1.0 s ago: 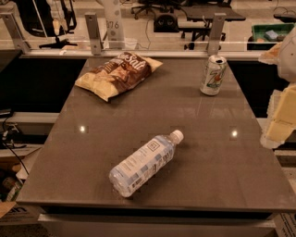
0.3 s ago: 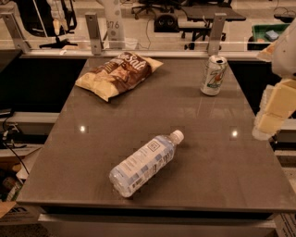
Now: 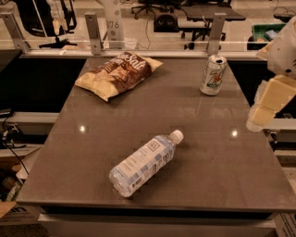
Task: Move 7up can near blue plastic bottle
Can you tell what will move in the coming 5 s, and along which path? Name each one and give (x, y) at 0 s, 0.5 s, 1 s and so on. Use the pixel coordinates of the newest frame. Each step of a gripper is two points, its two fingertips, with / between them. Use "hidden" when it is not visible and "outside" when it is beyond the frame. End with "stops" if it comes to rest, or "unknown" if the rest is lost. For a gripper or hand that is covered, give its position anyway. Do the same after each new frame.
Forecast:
7up soda can: (213, 75) (213, 75) (213, 75) (213, 75) (213, 75) (213, 75) (213, 75) (212, 76) (211, 73) (197, 76) (182, 78)
robot gripper: (252, 127)/(257, 54) (245, 115)/(259, 50) (240, 102)/(261, 48) (229, 94)/(254, 49) (215, 89)/(240, 50) (206, 86)/(228, 51) (202, 83)/(221, 54) (204, 78)/(215, 63) (204, 74)/(213, 64) (191, 77)/(198, 66) (177, 79)/(184, 69)

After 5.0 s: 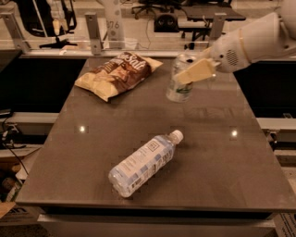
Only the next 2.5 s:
7up soda can: (182, 78) (167, 88) (156, 98) (149, 108) (145, 114) (145, 115)
robot gripper: (177, 79)/(184, 69) (162, 90)/(169, 78) (150, 101)/(157, 88) (143, 112)/(151, 98) (138, 119)/(146, 105) (137, 120)/(145, 106)

